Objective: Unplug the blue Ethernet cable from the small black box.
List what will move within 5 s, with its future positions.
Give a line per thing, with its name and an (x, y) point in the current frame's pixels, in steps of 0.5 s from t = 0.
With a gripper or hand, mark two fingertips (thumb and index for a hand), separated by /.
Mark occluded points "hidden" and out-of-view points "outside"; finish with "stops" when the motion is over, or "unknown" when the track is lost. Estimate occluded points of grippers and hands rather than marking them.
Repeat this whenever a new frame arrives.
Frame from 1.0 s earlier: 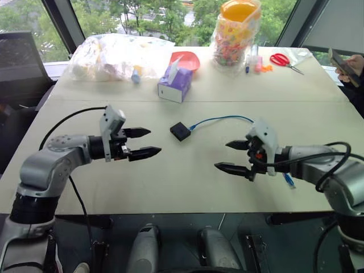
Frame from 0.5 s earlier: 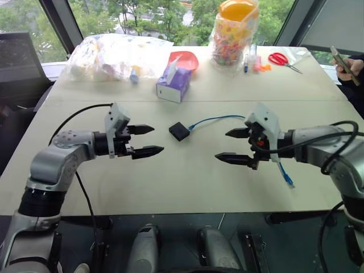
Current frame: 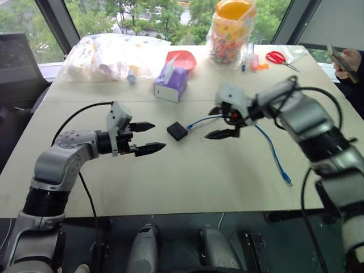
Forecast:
small black box: (177, 131) (179, 131) (177, 132) (176, 131) (183, 122) (184, 120) (183, 119) (180, 122) (169, 129) stops
blue Ethernet cable: (254, 126) (254, 126) hidden hidden (257, 131) (257, 131) (256, 131) (255, 133) (251, 138) (252, 142) (251, 143)
left gripper: (155, 126)/(166, 144) (144, 131)/(158, 150) (140, 130)/(156, 149) (138, 126)/(155, 144) (159, 115)/(171, 130) (175, 110)/(187, 124) (181, 114)/(192, 125) (180, 118)/(185, 124) (170, 123)/(173, 133) stops
right gripper: (208, 114)/(204, 137) (188, 125)/(192, 140) (186, 128)/(189, 138) (188, 129)/(189, 134) (197, 119)/(197, 124) (199, 116)/(198, 121) (198, 116)/(197, 121) (200, 116)/(198, 125) (203, 116)/(198, 140) (191, 122)/(187, 136) (184, 127)/(181, 138)
human hand: (343, 52)/(332, 59) (346, 54)/(336, 60) (340, 53)/(331, 61) (339, 53)/(330, 61) (341, 55)/(332, 62) (344, 57)/(335, 63) (347, 59)/(338, 65) stops

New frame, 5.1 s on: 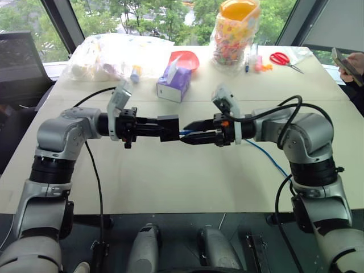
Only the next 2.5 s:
small black box: (168, 128) (164, 129) (158, 131) (168, 137) (183, 134) (181, 134)
blue Ethernet cable: (251, 143) (259, 145) (268, 147) (266, 145) stops
left gripper: (168, 122)/(172, 133) (164, 124)/(167, 134) (158, 126)/(161, 135) (168, 133)/(171, 140) (182, 131)/(187, 138) (176, 131)/(185, 142)
right gripper: (183, 128)/(180, 139) (191, 128)/(189, 136) (203, 127)/(200, 133) (199, 116)/(196, 120) (210, 117)/(199, 127) (237, 125)/(220, 138)

